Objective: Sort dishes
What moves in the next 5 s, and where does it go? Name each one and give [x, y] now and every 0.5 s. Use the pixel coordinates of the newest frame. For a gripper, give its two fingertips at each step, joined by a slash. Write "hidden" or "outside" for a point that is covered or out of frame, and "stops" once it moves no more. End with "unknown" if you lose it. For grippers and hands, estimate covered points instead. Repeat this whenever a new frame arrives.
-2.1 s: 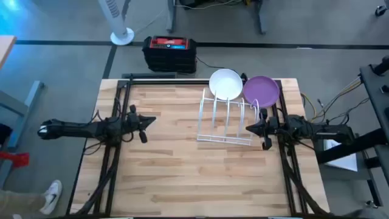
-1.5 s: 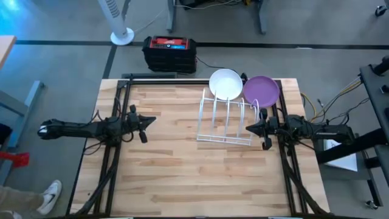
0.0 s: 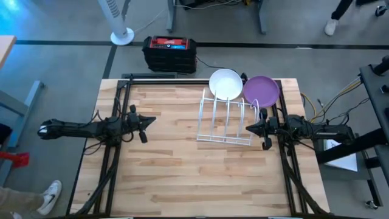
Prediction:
left gripper: [156, 117]/[156, 119] [156, 117]/[156, 119] [156, 117]/[156, 119] [156, 117]/[156, 119] [156, 117]/[156, 119] [156, 117]/[156, 119] [154, 117]/[154, 119] [152, 115]/[152, 116] [148, 111]/[148, 112] [147, 108]/[147, 110] [150, 108]/[150, 110]
right gripper: [246, 128]/[246, 127] [246, 128]/[246, 127] [246, 128]/[246, 127] [246, 128]/[246, 127] [246, 128]/[246, 127] [246, 128]/[246, 127] [253, 122]/[253, 120] [261, 117]/[261, 116] [268, 113]/[269, 111] [270, 106]/[271, 105] [264, 97]/[265, 96]

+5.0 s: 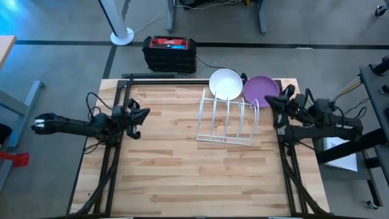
left gripper: [150, 108]/[150, 110] [151, 104]/[151, 106] [151, 103]/[152, 104] [151, 103]/[151, 104] [151, 103]/[151, 104] [167, 106]/[167, 107] [182, 109]/[183, 111] [196, 111]/[196, 114] [198, 112]/[198, 113] [200, 112]/[200, 113] [200, 110]/[200, 111]
right gripper: [264, 97]/[265, 96] [266, 85]/[267, 83] [267, 78]/[268, 76] [267, 71]/[269, 69] [262, 71]/[264, 69] [264, 80]/[266, 78] [267, 90]/[268, 88] [268, 99]/[269, 97] [266, 106]/[267, 104] [263, 112]/[264, 111] [260, 113]/[261, 111]

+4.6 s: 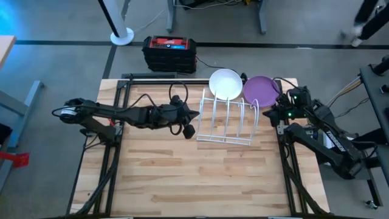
white wire dish rack: [227, 119] [226, 118] [224, 118] [221, 118] [210, 117] [197, 116] [178, 115] [162, 112] [156, 113] [154, 115] [152, 116]
left gripper: [200, 112]/[200, 113] [200, 110]/[200, 111] [200, 107]/[200, 108] [197, 104]/[197, 106] [184, 103]/[184, 104] [177, 104]/[177, 106] [168, 105]/[168, 106] [156, 110]/[157, 112] [154, 115]/[155, 116] [155, 118]/[156, 119] [156, 120]/[158, 122]
right gripper: [263, 114]/[263, 112] [259, 112]/[260, 110] [256, 111]/[257, 108] [250, 110]/[251, 107] [238, 109]/[239, 107] [226, 106]/[227, 103] [208, 103]/[209, 100] [190, 98]/[191, 96] [189, 95]/[191, 93] [198, 93]/[200, 91] [211, 91]/[212, 89]

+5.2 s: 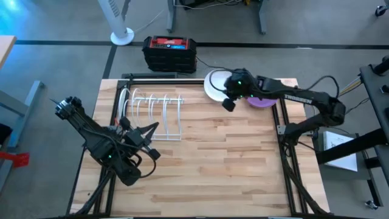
left gripper: [158, 122]/[159, 123] [156, 120]/[157, 122] [152, 118]/[153, 119] [146, 113]/[147, 115] stops
right gripper: [222, 92]/[224, 90] [219, 97]/[220, 95] [224, 96]/[226, 93] [229, 97]/[235, 91] [226, 97]/[234, 89] [221, 99]/[230, 91] [219, 101]/[228, 93] [219, 102]/[228, 93] [219, 102]/[226, 95] [219, 102]/[225, 97] [220, 102]/[223, 99]

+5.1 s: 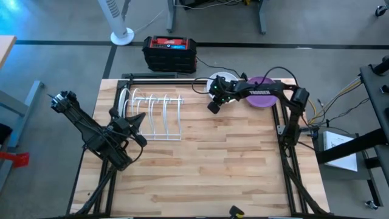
white plate: [222, 88] [220, 87] [217, 86] [217, 94] [217, 102] [216, 102] [215, 103] [205, 102] [189, 102] [173, 101] [167, 101]
left gripper: [145, 112]/[146, 114] [145, 112]/[146, 113] [145, 111]/[146, 113] [149, 115]/[150, 116] [153, 119]/[155, 120] [158, 123]/[159, 124] [162, 126]/[164, 128] [159, 122]/[160, 124] [150, 113]/[151, 115] [141, 104]/[142, 105] [138, 101]/[138, 103]
right gripper: [220, 102]/[222, 100] [219, 101]/[221, 99] [219, 101]/[220, 99] [220, 111]/[220, 109] [221, 122]/[221, 120] [220, 124]/[221, 122] [219, 125]/[220, 123] [208, 124]/[209, 123] [190, 122]/[191, 120] [171, 120]/[173, 118] [164, 118]/[165, 116]

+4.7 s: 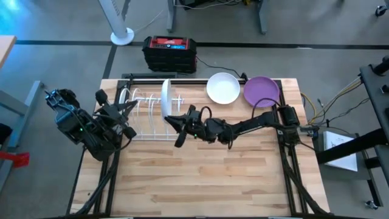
white plate: [167, 101] [167, 101] [168, 102] [168, 102] [169, 103] [169, 104] [170, 105] [170, 106] [170, 108] [169, 111] [169, 114]
left gripper: [137, 100]/[138, 102] [138, 102]/[139, 103] [139, 104]/[140, 105] [140, 105]/[140, 106] [140, 105]/[140, 106] [140, 105]/[140, 106] [140, 105]/[140, 106] [140, 105]/[140, 106] [140, 106]/[141, 107] stops
right gripper: [164, 119]/[165, 117] [164, 118]/[166, 116] [165, 117]/[166, 115] [165, 116]/[166, 115] [165, 117]/[167, 116] [166, 119]/[167, 117] [166, 119]/[167, 118] [166, 120]/[167, 118] [165, 122]/[167, 120] [164, 125]/[165, 123] [163, 128]/[164, 126]

